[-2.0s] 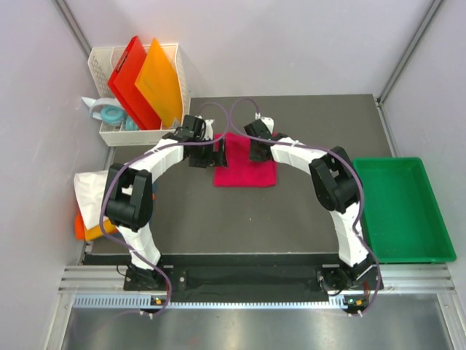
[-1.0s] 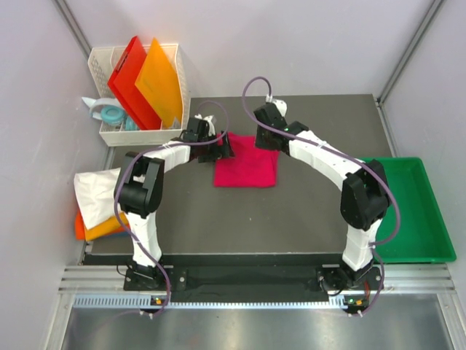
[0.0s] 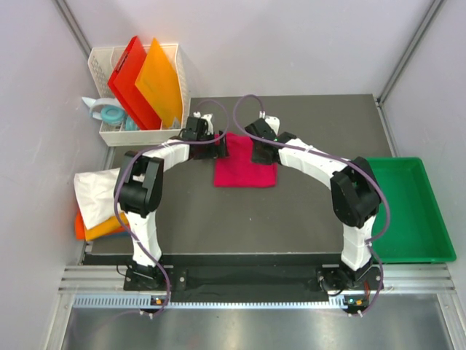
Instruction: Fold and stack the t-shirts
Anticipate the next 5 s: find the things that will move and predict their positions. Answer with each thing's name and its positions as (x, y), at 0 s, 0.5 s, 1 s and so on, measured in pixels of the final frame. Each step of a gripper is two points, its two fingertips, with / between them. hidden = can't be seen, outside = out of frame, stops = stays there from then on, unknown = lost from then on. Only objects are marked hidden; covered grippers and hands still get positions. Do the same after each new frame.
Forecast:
folded pink-red t-shirt: (245, 160) (246, 161) (246, 163) (246, 172) (233, 179) (207, 177) (180, 173) (154, 170) (140, 175) (125, 180) (113, 181)
robot's left gripper: (208, 158)/(228, 156) (218, 161)/(237, 162) (231, 166)/(231, 166) (230, 171)/(231, 172) (223, 168)/(224, 169) (192, 157)/(193, 158) (178, 144)/(180, 145) (141, 159)/(143, 160) (122, 177)/(124, 178) (108, 178)/(110, 178) (82, 177)/(84, 176)
robot's right gripper: (256, 160)/(260, 161) (258, 164)/(262, 165) (259, 166)/(263, 166) (259, 166)/(263, 166) (268, 161)/(273, 162) (274, 174)/(278, 175) (271, 174)/(276, 175) (266, 180)/(270, 180) (263, 179)/(267, 179) (266, 185)/(270, 185) (265, 185)/(269, 185)

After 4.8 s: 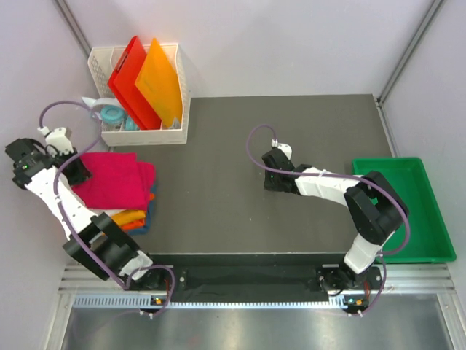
folded pink-red t-shirt: (114, 181) (112, 180) (98, 167) (108, 185) (124, 183) (141, 180) (138, 183) (123, 186) (110, 188) (113, 191) (114, 192)
robot's left gripper: (88, 175)/(90, 175) (89, 181)/(91, 181) (80, 160)/(82, 160) (96, 181)/(97, 181) (137, 144)/(139, 144) (144, 165)/(146, 165) (117, 175)/(119, 175) (97, 185)/(99, 185) (77, 184)/(79, 184) (78, 198)/(99, 199) (74, 177)/(98, 175)
robot's right gripper: (266, 185)/(270, 185) (261, 186)/(265, 187) (254, 185)/(258, 186) (254, 186)/(259, 186) (256, 187)/(260, 188) (263, 187)/(268, 187) (260, 192)/(264, 193) (250, 190)/(255, 191) (248, 192)/(252, 193) (243, 190)/(247, 190) (242, 191)/(246, 191)

